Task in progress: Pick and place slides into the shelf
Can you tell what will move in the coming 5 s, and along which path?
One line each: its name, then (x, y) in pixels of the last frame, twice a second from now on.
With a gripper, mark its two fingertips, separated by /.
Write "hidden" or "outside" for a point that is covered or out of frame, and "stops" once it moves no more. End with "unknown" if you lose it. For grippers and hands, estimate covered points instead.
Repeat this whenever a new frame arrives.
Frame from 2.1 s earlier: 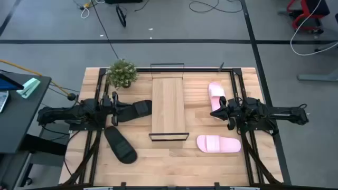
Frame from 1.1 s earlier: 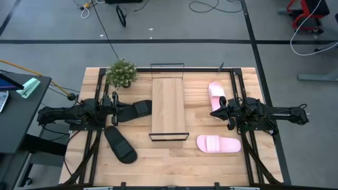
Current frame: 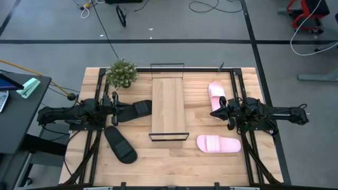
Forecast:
robot's left gripper: (132, 106)/(132, 107) (132, 106)/(132, 107) (132, 106)/(132, 107) (132, 107)/(132, 107) (132, 107)/(132, 107) (132, 107)/(132, 108) (136, 96)/(136, 96) (137, 75)/(137, 76) (136, 78)/(137, 79) (130, 80)/(130, 81) (130, 80)/(130, 81)
robot's right gripper: (210, 114)/(210, 114) (210, 114)/(210, 114) (210, 114)/(210, 114) (210, 114)/(210, 114) (209, 111)/(209, 110) (210, 103)/(210, 103) (207, 94)/(207, 94) (202, 77)/(202, 76) (198, 69)/(198, 68) (202, 73)/(202, 72) (208, 76)/(208, 76)

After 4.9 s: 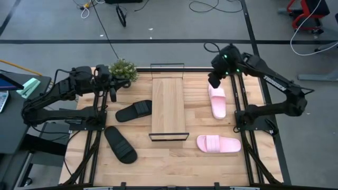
pink slide: (217, 100) (217, 100) (217, 100) (217, 100) (217, 100) (217, 101) (218, 103) (217, 106) (218, 104) (216, 93) (208, 83)
robot's right gripper: (208, 76)/(208, 75) (212, 83)/(212, 83) (211, 87)/(215, 85) (211, 90)/(215, 86) (211, 91)/(215, 87) (213, 91)/(216, 87) (213, 95)/(215, 93) (215, 97)/(215, 96) (215, 93)/(215, 93) (217, 83)/(217, 83) (210, 69)/(210, 69)

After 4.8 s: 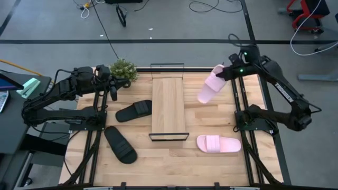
pink slide: (212, 84) (201, 82) (190, 90) (183, 106) (181, 112) (181, 118) (180, 119) (177, 121) (175, 119) (172, 122) (170, 124)
robot's left gripper: (129, 80)/(129, 80) (128, 76)/(128, 76) (126, 70)/(127, 70) (125, 68)/(126, 68) (125, 68)/(126, 68) (125, 68)/(126, 69) (126, 68)/(126, 69) stops
robot's right gripper: (215, 75)/(215, 75) (204, 67)/(204, 67) (197, 81)/(197, 81) (189, 100)/(189, 100) (188, 110)/(188, 110) (189, 114)/(189, 114) (187, 116)/(187, 116) (185, 117)/(185, 117) (183, 115)/(183, 115) (181, 118)/(181, 118) (179, 120)/(179, 120)

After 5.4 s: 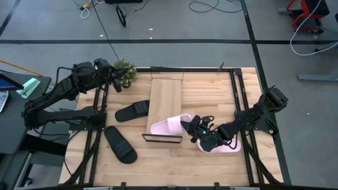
pink slide: (171, 125) (177, 118) (184, 121) (189, 122) (190, 122) (190, 122) (190, 122) (190, 122) (188, 121) (185, 120) (186, 117)
robot's right gripper: (181, 122)/(181, 122) (185, 116)/(185, 116) (182, 115)/(182, 115) (188, 114)/(188, 114) (201, 121)/(204, 123) (195, 122)/(203, 127) (197, 121)/(205, 126) (195, 119)/(202, 124) (194, 118)/(199, 121) (195, 122)/(195, 122) (195, 115)/(195, 115)

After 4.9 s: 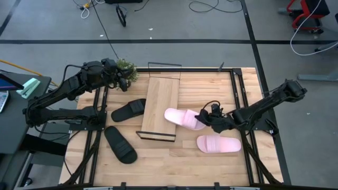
pink slide: (185, 119) (181, 115) (170, 118) (165, 123) (163, 126) (162, 128) (164, 129) stops
robot's right gripper: (195, 116)/(195, 116) (189, 110)/(189, 110) (178, 116)/(178, 116) (172, 121)/(172, 121) (170, 123)/(170, 123) (172, 125)/(172, 125) (174, 126)/(174, 126) (175, 128)/(176, 128) (178, 126)/(180, 127) (197, 123)/(200, 124) (210, 133)/(213, 134)

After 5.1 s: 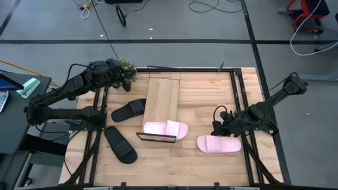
pink slide: (219, 144) (219, 144) (219, 144) (218, 144) (216, 144) (214, 132) (210, 109) (205, 88) (186, 78) (178, 69) (174, 60)
robot's left gripper: (136, 71)/(136, 71) (136, 71)/(136, 71) (136, 71)/(136, 71) (136, 71)/(136, 71) (136, 71)/(136, 71) (136, 71)/(136, 72) (136, 71)/(136, 71) (141, 73)/(142, 73) (154, 82)/(154, 83) (155, 77)/(156, 79) (159, 72)/(160, 78)
robot's right gripper: (211, 135)/(215, 136) (216, 135)/(220, 135) (215, 139)/(220, 138) (214, 140)/(219, 139) (210, 140)/(211, 141) (209, 137)/(209, 137) (217, 109)/(217, 109) (205, 82)/(205, 82) (186, 74)/(186, 74) (178, 70)/(178, 70) (180, 58)/(180, 58)

